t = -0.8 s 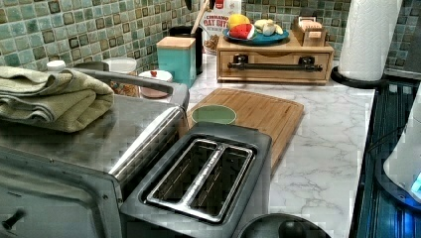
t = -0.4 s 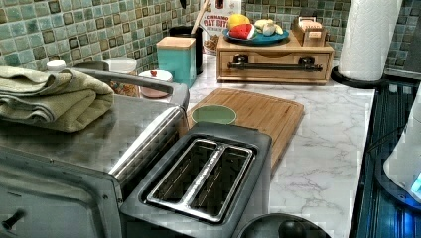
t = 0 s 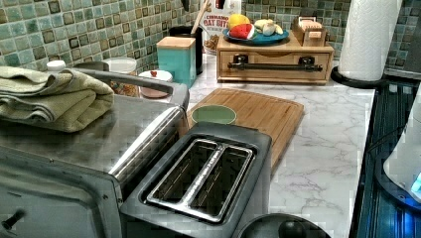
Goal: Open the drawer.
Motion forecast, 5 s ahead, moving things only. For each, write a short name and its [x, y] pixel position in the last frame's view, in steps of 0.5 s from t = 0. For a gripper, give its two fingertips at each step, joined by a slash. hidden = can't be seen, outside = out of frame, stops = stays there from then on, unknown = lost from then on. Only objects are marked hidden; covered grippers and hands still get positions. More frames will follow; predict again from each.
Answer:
black robot gripper: [187, 11]/[221, 9] [198, 24]/[223, 18] [218, 34]/[232, 25] [236, 44]/[241, 35] [246, 43]/[248, 37] [259, 48]/[260, 43] [266, 57]/[267, 52] [265, 62]/[267, 57] [272, 70]/[273, 65] [265, 72]/[267, 68] [265, 79]/[268, 74]

